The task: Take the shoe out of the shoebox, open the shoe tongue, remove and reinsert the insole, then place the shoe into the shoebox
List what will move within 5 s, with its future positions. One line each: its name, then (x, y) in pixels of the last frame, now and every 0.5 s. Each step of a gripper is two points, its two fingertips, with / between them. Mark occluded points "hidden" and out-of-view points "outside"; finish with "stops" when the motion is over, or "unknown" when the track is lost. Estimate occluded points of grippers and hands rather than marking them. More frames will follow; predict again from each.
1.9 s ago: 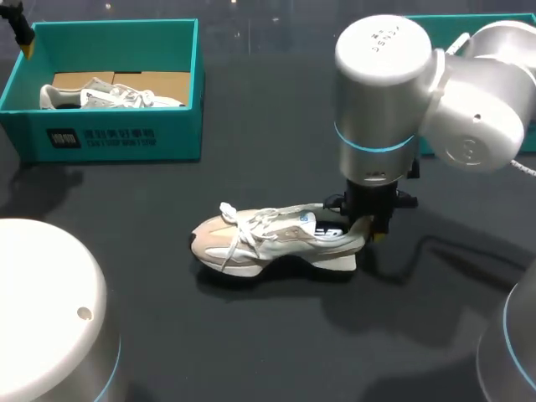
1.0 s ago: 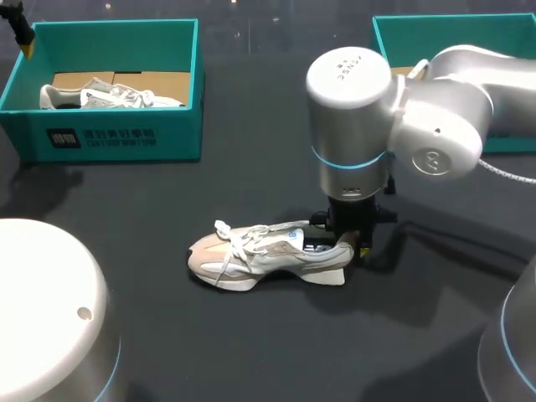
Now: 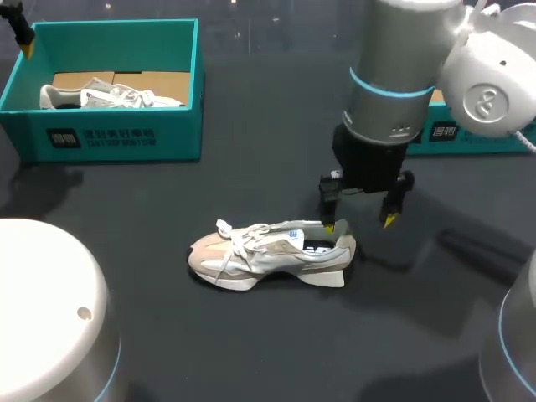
robot's right gripper: (330, 231)/(378, 224) (345, 224)/(387, 211) (376, 236)/(400, 215) (386, 243)/(392, 214) (406, 254)/(412, 222) (423, 268)/(428, 231) (422, 281)/(425, 241) (411, 277)/(414, 238) (392, 278)/(398, 240) (376, 279)/(381, 241) (360, 277)/(364, 238)

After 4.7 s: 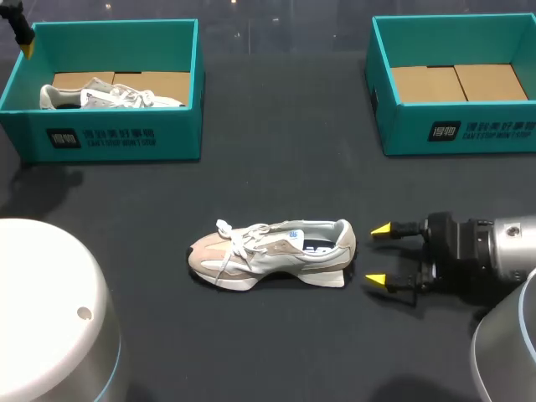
robot's left gripper: (26, 55)/outside (26, 55)/outside (26, 55)/outside (26, 55)/outside (26, 55)/outside (26, 55)/outside (26, 55)/outside (35, 54)/outside (76, 82)/(24, 94) (93, 82)/(50, 104) (128, 110)/(109, 142)
robot's right gripper: (368, 279)/(372, 240) (354, 274)/(357, 235) (344, 274)/(345, 236) (334, 275)/(335, 238) (323, 277)/(324, 240) (320, 277)/(321, 242) stops

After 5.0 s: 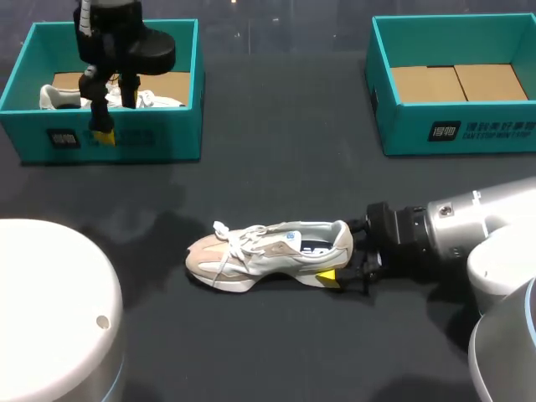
robot's left gripper: (128, 110)/(109, 142) (142, 126)/(150, 157) (148, 144)/(183, 175) (165, 165)/(212, 187) (181, 199)/(237, 205) (217, 219)/(270, 218) (244, 220)/(295, 220) (263, 228)/(312, 230) (269, 240)/(316, 245) (264, 241)/(306, 248) (268, 242)/(294, 247)

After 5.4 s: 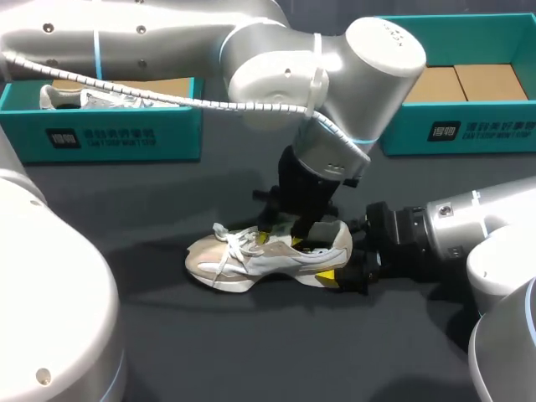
robot's left gripper: (265, 240)/(286, 243) (266, 234)/(284, 240) (274, 235)/(276, 236) (243, 232)/(245, 232) (207, 246)/(209, 246) (194, 258)/(206, 256) (176, 258)/(197, 257) (195, 228)/(216, 229) (229, 179)/(242, 182) (258, 183)/(258, 183) (286, 202)/(286, 202)

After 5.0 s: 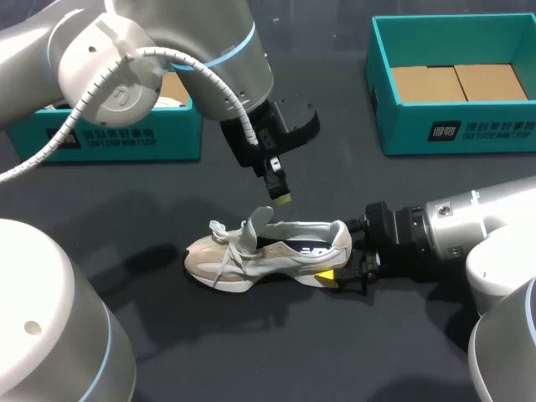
blue and black insole: (269, 255) (269, 255) (269, 255) (269, 255) (269, 255) (269, 255) (269, 255) (269, 254) (270, 252) (271, 246) (275, 240)
robot's left gripper: (286, 202)/(286, 202) (300, 219)/(300, 219) (298, 233)/(298, 233) (307, 239)/(307, 239) (302, 247)/(302, 247) (285, 262)/(285, 262) (282, 255)/(279, 271) (284, 253)/(282, 262) (284, 252)/(284, 254) (275, 241)/(275, 242) (284, 229)/(284, 231)

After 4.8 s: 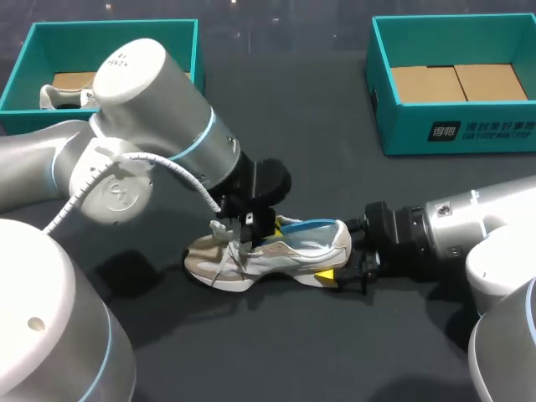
blue and black insole: (272, 242) (278, 237) (282, 239) (284, 240) (284, 238) (288, 233) (317, 213) (314, 192) (311, 170) (308, 149) (283, 142)
robot's left gripper: (278, 235)/(278, 236) (291, 227)/(291, 228) (307, 216)/(308, 238) (314, 225)/(315, 248) (319, 227)/(321, 245) (329, 224)/(330, 227) (356, 206)/(357, 209) (347, 200)/(347, 203) (365, 155)/(366, 158) (340, 128)/(340, 131) (309, 110)/(309, 113)

